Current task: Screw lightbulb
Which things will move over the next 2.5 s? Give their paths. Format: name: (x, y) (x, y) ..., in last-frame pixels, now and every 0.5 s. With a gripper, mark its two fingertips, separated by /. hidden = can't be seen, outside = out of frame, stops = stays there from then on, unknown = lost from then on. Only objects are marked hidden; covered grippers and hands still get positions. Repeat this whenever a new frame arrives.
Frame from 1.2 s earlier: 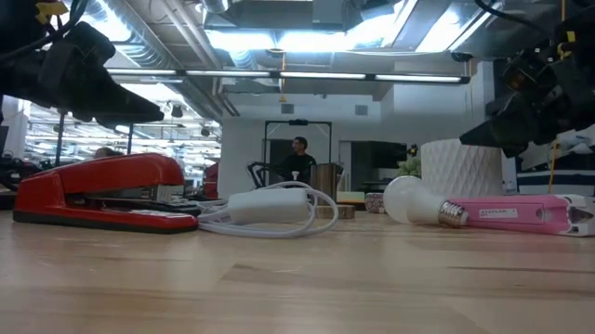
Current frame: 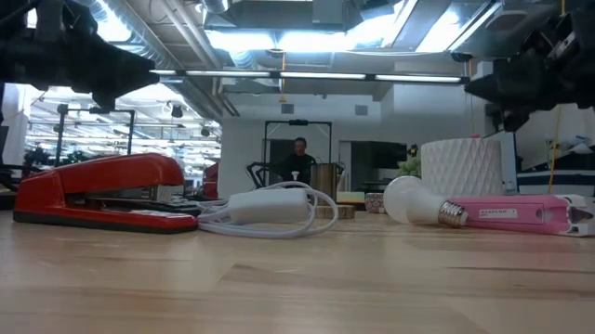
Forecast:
robot's right gripper: (466, 92)/(466, 92) (470, 78)/(470, 78) (464, 84)/(464, 84) stops

